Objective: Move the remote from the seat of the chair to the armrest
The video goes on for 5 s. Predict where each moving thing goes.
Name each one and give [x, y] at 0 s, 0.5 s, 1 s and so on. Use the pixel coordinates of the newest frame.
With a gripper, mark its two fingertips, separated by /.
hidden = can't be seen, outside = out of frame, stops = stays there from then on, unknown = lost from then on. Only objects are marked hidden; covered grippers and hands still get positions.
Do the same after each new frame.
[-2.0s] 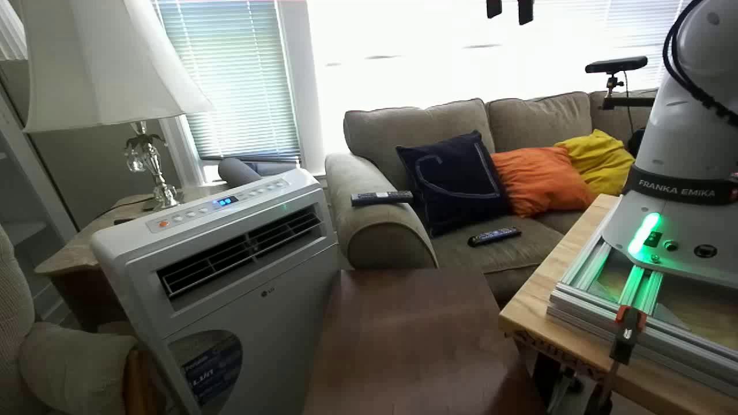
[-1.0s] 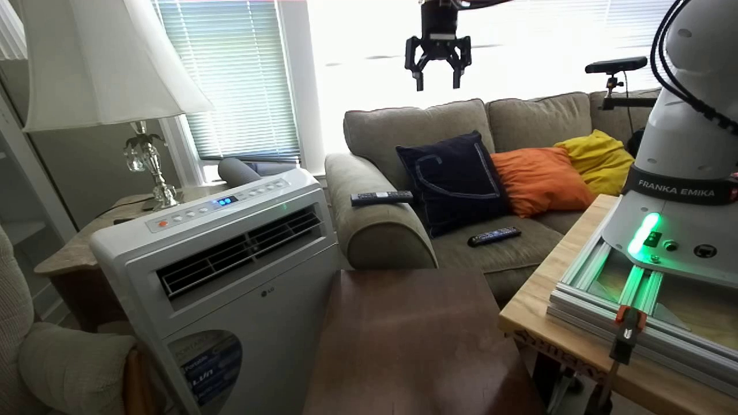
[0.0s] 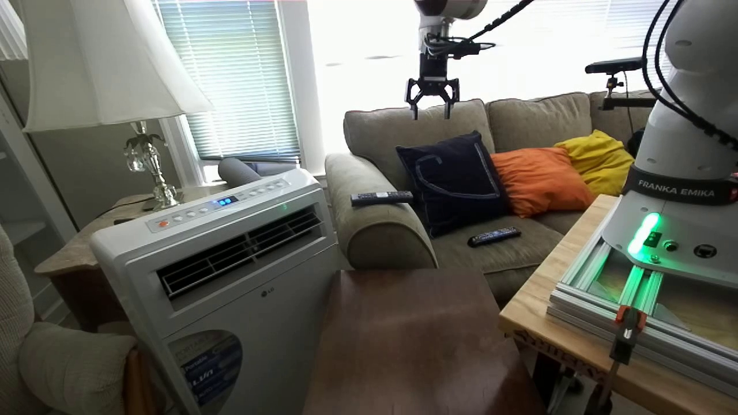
gripper: [446, 118]/[417, 120] [461, 140]/[432, 138] [464, 144]/[435, 143] [451, 163]/[425, 159] [452, 179]/[432, 174] [468, 185]/[451, 182] [477, 198]/[462, 197] [483, 210]/[469, 210] [486, 211]/[473, 213] [484, 209]/[471, 213] [478, 192]/[460, 201]

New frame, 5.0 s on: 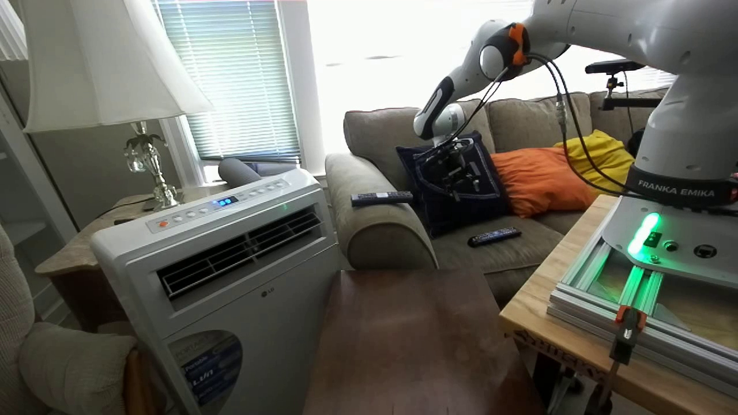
gripper: [478, 192]/[460, 201] [478, 167]/[457, 176] [465, 155]/[443, 166] [479, 152]/[460, 168] [484, 158]/[468, 175] [480, 162]/[466, 178] [478, 179]/[470, 193] [502, 202]/[504, 216] [504, 204]/[507, 218] [491, 209]/[497, 221] [490, 212]/[499, 223]

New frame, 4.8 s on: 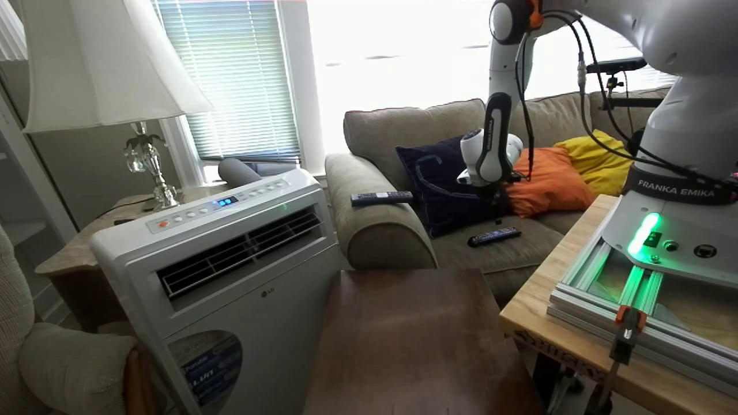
dark blue remote control: [494, 237] [494, 237] [494, 237] [494, 237] [494, 237] [496, 239] [494, 227] [487, 215] [473, 205] [467, 201] [460, 197]
gripper: [490, 211]/[498, 223] [491, 216]/[501, 226] [494, 221]/[503, 232] [493, 232]/[503, 243] [487, 235]/[496, 246] [488, 239]/[492, 246] [485, 228]/[487, 236] [481, 216]/[483, 223] [463, 201]/[465, 209] [457, 194]/[459, 202] [455, 195]/[457, 203]

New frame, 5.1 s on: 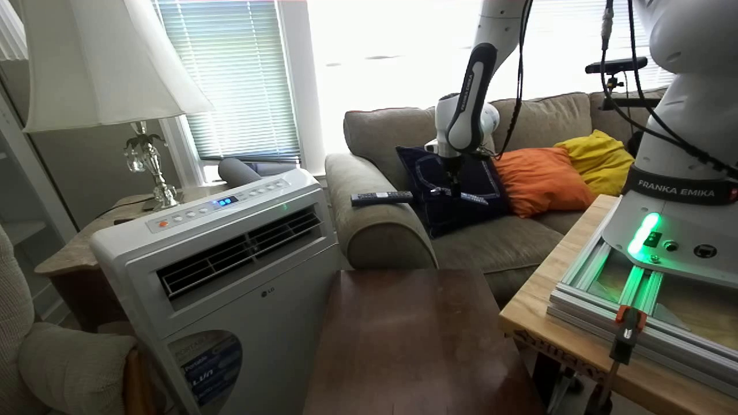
dark blue remote control: [459, 196] [430, 183] [415, 178] [404, 170] [390, 166] [378, 164] [373, 166] [369, 170] [366, 174] [365, 178] [368, 180]
gripper: [453, 195]/[455, 203] [426, 182]/[428, 189] [413, 172]/[415, 180] [398, 167]/[401, 175] [382, 160]/[385, 168] [372, 157]/[374, 165] [369, 161]/[371, 169] [368, 166]/[369, 174] [359, 171]/[360, 179] [358, 174]/[358, 183] [360, 177]/[361, 186]

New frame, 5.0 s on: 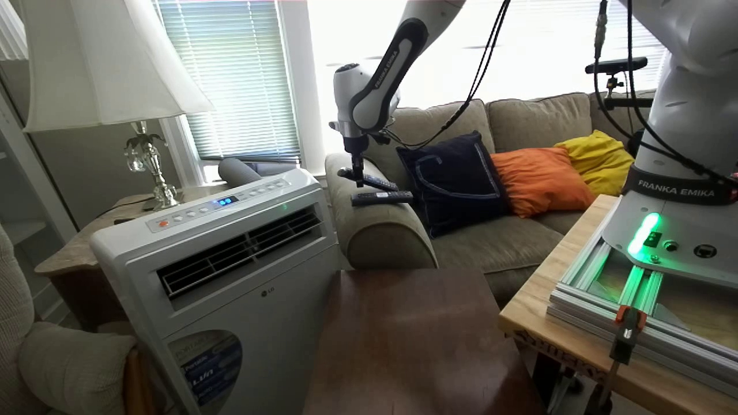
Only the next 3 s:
gripper: [360, 177]/[361, 186] [359, 179]/[360, 188] [358, 175]/[358, 188] [357, 172]/[358, 187] [368, 164]/[368, 176] [404, 154]/[404, 160] [424, 146]/[423, 154]

